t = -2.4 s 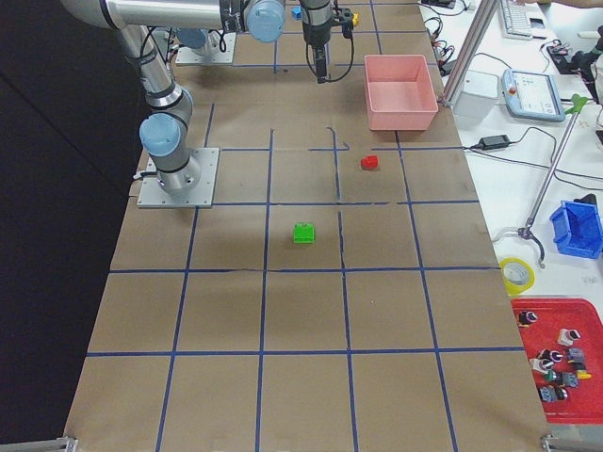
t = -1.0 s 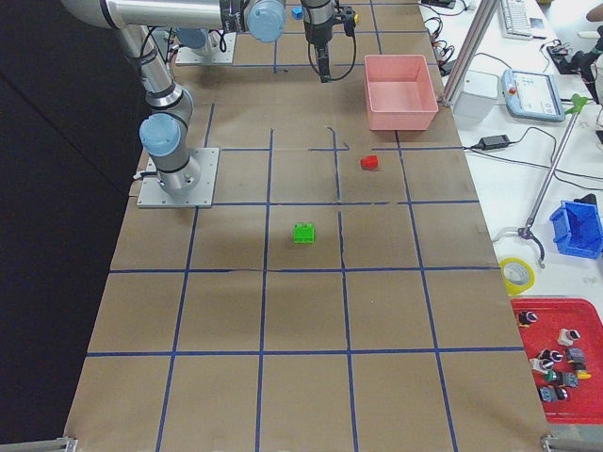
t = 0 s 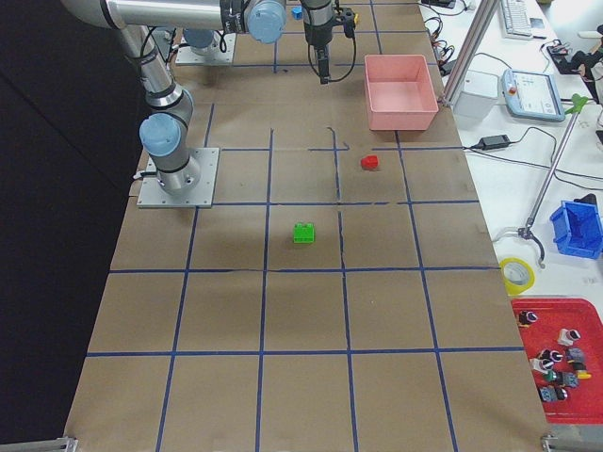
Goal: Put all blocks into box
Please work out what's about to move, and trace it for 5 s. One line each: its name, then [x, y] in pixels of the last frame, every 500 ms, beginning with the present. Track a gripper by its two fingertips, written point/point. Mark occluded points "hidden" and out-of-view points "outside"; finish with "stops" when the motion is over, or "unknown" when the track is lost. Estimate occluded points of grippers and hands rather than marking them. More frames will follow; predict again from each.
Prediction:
green block: [303, 233] [303, 233] [303, 233] [303, 233] [303, 233] [303, 233] [303, 233] [303, 233] [303, 234] [305, 230] [321, 197]
robot's left gripper: outside outside outside outside outside outside/[307, 3] [301, 3]/[310, 11] [304, 8]/[313, 15] stops
robot's right gripper: [321, 65]/[324, 84] [324, 83]/[328, 103] [323, 136]/[330, 160] [324, 186]/[330, 211] [315, 209]/[316, 234] [309, 212]/[310, 236] [307, 218]/[306, 242] [306, 222]/[306, 244] [305, 227]/[305, 243] [306, 226]/[306, 242] [329, 199]/[332, 215]

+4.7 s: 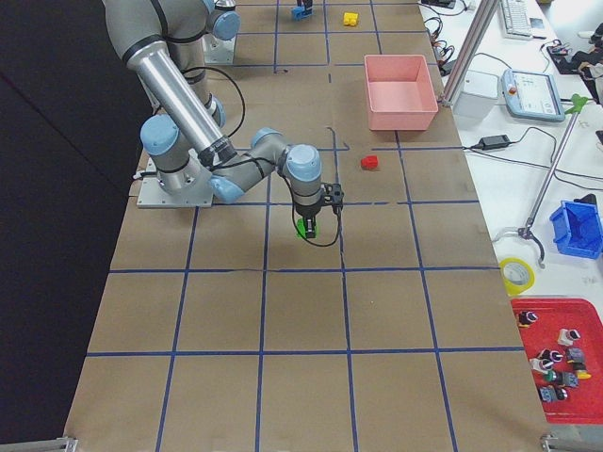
green block: [306, 228] [332, 176] [357, 124] [375, 89] hidden hidden hidden hidden [399, 94] stops
blue block: [301, 12] hidden hidden hidden hidden hidden hidden hidden [388, 16] [391, 48] hidden
robot's left gripper: [302, 12]/[309, 18] [304, 13]/[309, 17] [312, 5]/[317, 9] outside outside outside outside outside/[374, 4] [395, 24]/[394, 32] [398, 52]/[397, 61] [399, 61]/[399, 70]
robot's right gripper: [309, 221]/[310, 237] [345, 175]/[348, 191] [369, 108]/[370, 124] [387, 73]/[389, 88] [400, 59]/[403, 74] [400, 59]/[405, 80] [397, 85]/[406, 105] [389, 120]/[397, 139] [379, 142]/[386, 160] [368, 152]/[374, 170] [368, 156]/[372, 170]

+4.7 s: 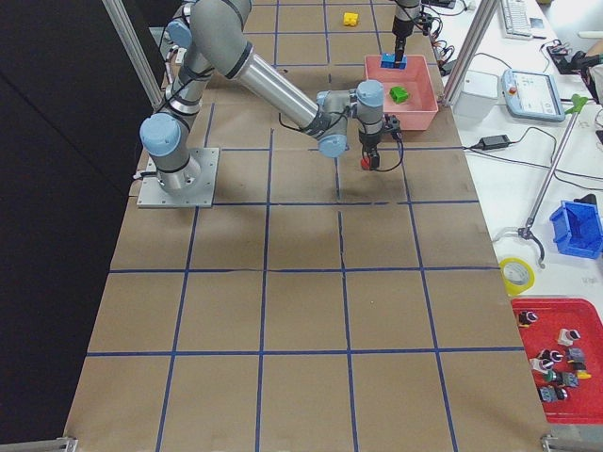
red block: [369, 162] [373, 155] [376, 149] [381, 137] [386, 114] [392, 91] [391, 95] [388, 108] stops
blue block: [393, 61] hidden hidden hidden hidden [383, 82] stops
robot's left gripper: [398, 58]/[398, 67] [401, 59]/[400, 69] [400, 36]/[399, 49] outside/[384, 11] outside outside outside outside/[353, 5] [357, 8]/[355, 18] [355, 15]/[351, 24] [353, 19]/[350, 28]
robot's right gripper: [367, 153]/[372, 171] [368, 159]/[371, 168] [374, 154]/[377, 161] [388, 125]/[391, 133] [385, 88]/[386, 97] [393, 82]/[393, 89] [395, 78]/[396, 93] [395, 72]/[397, 92] [382, 64]/[387, 83] [337, 36]/[342, 55] [304, 54]/[306, 73]

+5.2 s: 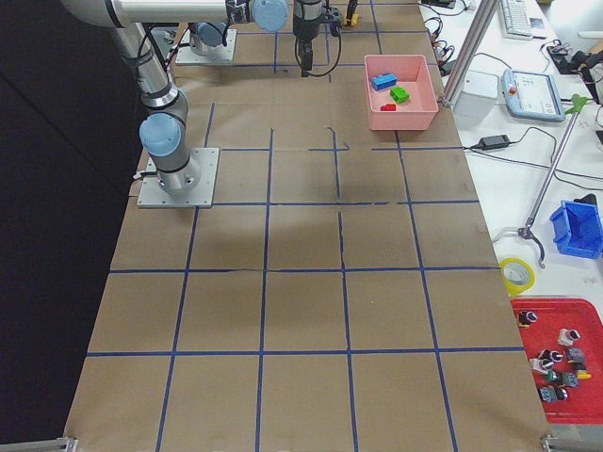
yellow block: [351, 19] [352, 14] [353, 11] hidden hidden hidden hidden [412, 87] stops
robot's left gripper: [353, 21]/[350, 28] [354, 19]/[352, 25] [359, 7]/[357, 13] outside outside [398, 26]/[401, 32] [401, 56]/[404, 63] [402, 48]/[406, 60] [395, 10]/[399, 22] outside outside

